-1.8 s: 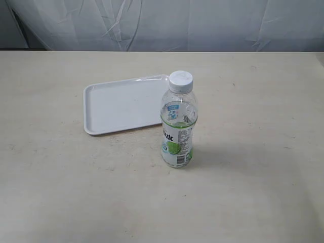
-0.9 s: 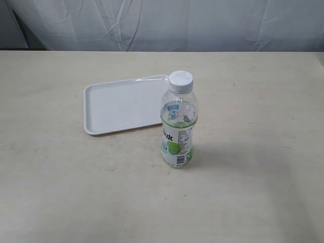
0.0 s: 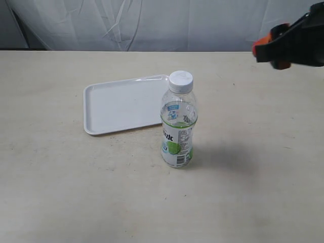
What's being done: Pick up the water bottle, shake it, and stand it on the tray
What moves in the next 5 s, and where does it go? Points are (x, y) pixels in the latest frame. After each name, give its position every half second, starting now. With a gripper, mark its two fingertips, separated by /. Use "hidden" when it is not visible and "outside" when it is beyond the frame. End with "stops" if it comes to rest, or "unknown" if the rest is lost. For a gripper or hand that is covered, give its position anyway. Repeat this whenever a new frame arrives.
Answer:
clear water bottle with white cap: (179, 120) (179, 120) (179, 120) (179, 120) (179, 120) (179, 120) (179, 120) (179, 120) (178, 120) (178, 120) (174, 112)
robot's right gripper: (249, 51)/(279, 42) (209, 96)/(235, 85) (182, 115)/(206, 103) (183, 107)/(209, 96) (183, 111)/(211, 98) (172, 127)/(210, 103) (168, 130)/(205, 105) (169, 110)/(208, 93) (158, 130)/(193, 111) (151, 122)/(185, 106) (153, 122)/(180, 110)

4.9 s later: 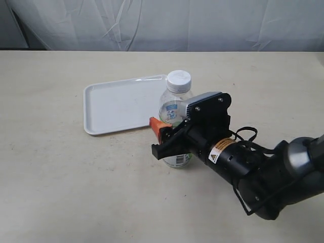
clear water bottle with white cap: (177, 120) (163, 80) (149, 41) (135, 1) (106, 50) (97, 57) (114, 46) (124, 56) (126, 28) (129, 36) (135, 59)
robot's right gripper: (151, 122)/(180, 109) (154, 116)/(181, 103) outside outside (90, 16)/(123, 7) (120, 52)/(148, 45) (64, 66)/(96, 53) (44, 78)/(78, 64) (108, 40)/(138, 32) (111, 54)/(138, 44) (117, 57)/(144, 53)

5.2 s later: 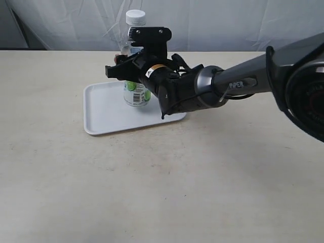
clear water bottle with white cap: (136, 60) (134, 69) (133, 69) (133, 69) (131, 58) (135, 65) (139, 68) (139, 68) (139, 68) (138, 70) (135, 70)
robot's right gripper: (119, 59)/(145, 56) (117, 69)/(142, 63) (116, 70)/(141, 64) (116, 70)/(141, 64) (111, 52)/(138, 44) (120, 67)/(145, 60) (123, 66)/(148, 61) (123, 68)/(148, 62) (123, 68)/(148, 63) (114, 78)/(145, 68) (110, 67)/(143, 56)

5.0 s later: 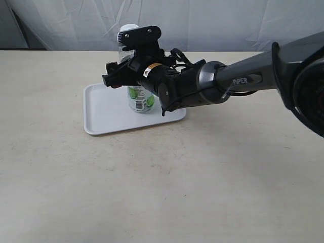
robot's right gripper: (110, 67)/(143, 56) (111, 65)/(144, 53) (110, 48)/(145, 36) (108, 23)/(146, 13) outside (153, 22)/(153, 22) (238, 68)/(238, 68) (275, 62)/(275, 62) outside outside outside

